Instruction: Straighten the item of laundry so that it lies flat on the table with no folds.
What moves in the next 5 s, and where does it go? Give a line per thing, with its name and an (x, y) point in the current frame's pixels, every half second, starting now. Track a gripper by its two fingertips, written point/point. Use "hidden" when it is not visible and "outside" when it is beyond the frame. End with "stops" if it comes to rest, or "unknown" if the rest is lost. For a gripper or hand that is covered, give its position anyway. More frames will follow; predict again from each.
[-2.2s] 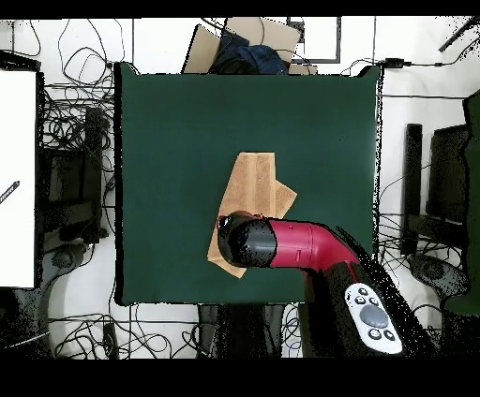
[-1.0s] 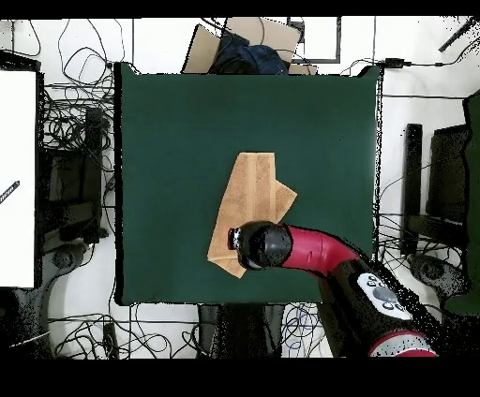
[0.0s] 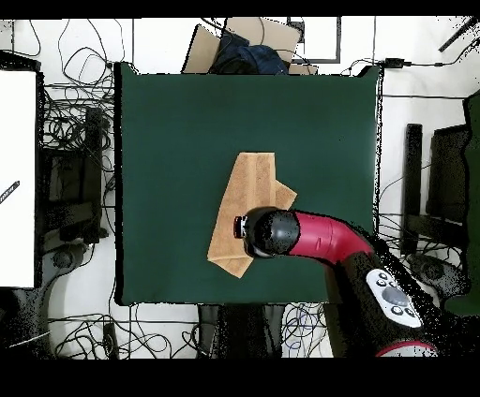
gripper: (246, 225)/(261, 225) (256, 199)/(271, 199) (257, 175)/(272, 176) (255, 170)/(269, 171) (253, 173)/(266, 174) (251, 174)/(264, 175) (251, 174)/(265, 175) (253, 173)/(266, 174) (258, 168)/(272, 169) stops

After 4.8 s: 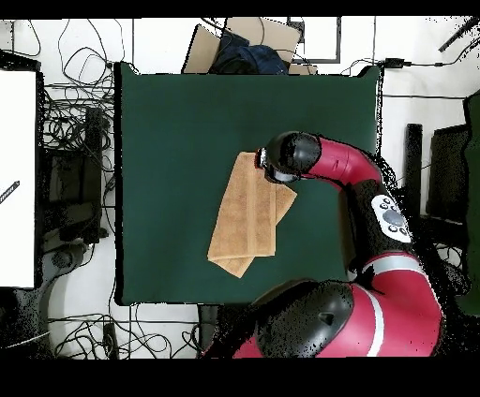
gripper: (262, 163)/(276, 164) (258, 167)/(271, 169) (258, 166)/(271, 168) (257, 162)/(270, 164) (257, 162)/(270, 163) (256, 163)/(270, 163) (256, 163)/(270, 163) (266, 163)/(266, 163) (266, 163)/(266, 163) (262, 167)/(262, 167) (262, 172)/(262, 172)

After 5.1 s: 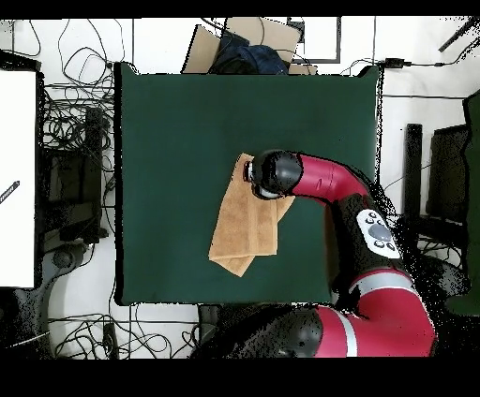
orange towel: (248, 213) (247, 214) (246, 215) (245, 216) (240, 216) (231, 216) (230, 214) (229, 215) (220, 218) stops
gripper: (261, 174)/(261, 174) (248, 177)/(248, 177) (223, 180)/(223, 180) (222, 184)/(222, 184) (216, 193)/(217, 193) (193, 195)/(193, 195) (207, 191)/(207, 191) (201, 200)/(201, 200) (187, 205)/(187, 205) (189, 200)/(189, 200) (184, 201)/(184, 201)

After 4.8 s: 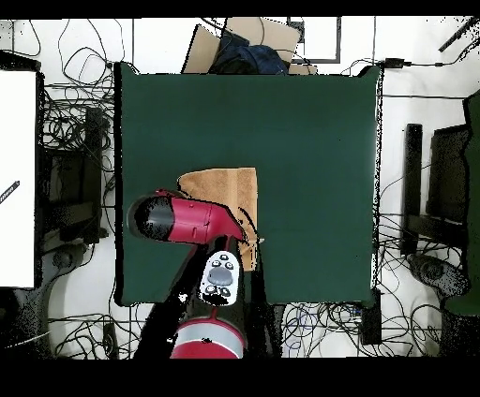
orange towel: (219, 218) (217, 218) (211, 220) (200, 224) (197, 225) stops
gripper: (186, 201)/(186, 201) (183, 201)/(183, 201) (173, 205)/(173, 205) (149, 214)/(149, 214) (144, 208)/(158, 212) (141, 203)/(155, 207) (151, 204)/(165, 210) (159, 208)/(176, 215) (212, 191)/(227, 198) (221, 201)/(235, 206) (215, 201)/(230, 205)

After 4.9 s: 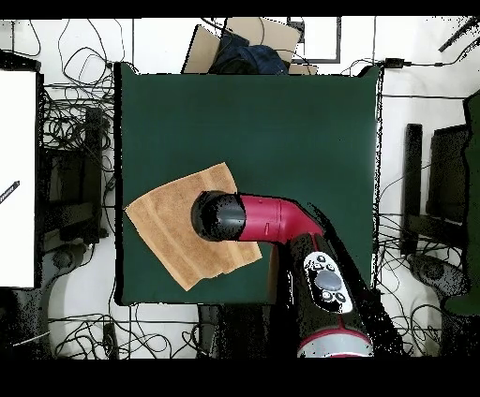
gripper: (216, 202)/(231, 206) (213, 201)/(227, 205) (210, 209)/(224, 212) (210, 210)/(224, 213) (210, 208)/(224, 212) (211, 205)/(224, 207) stops

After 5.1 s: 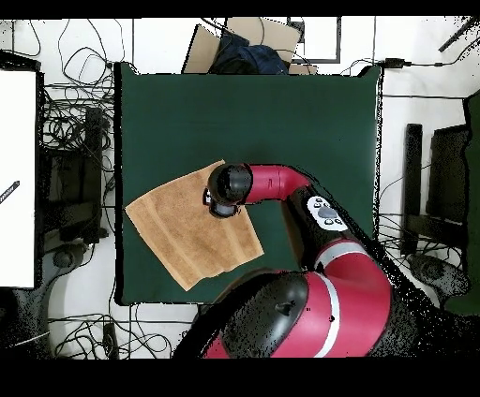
gripper: (213, 203)/(226, 205) (224, 203)/(224, 203) (224, 203)/(224, 203) (224, 203)/(224, 203) (228, 198)/(228, 198) (235, 184)/(235, 184) (240, 173)/(240, 173) (234, 172)/(243, 173) (232, 172)/(246, 173) (228, 171)/(242, 172) (217, 172)/(231, 172)

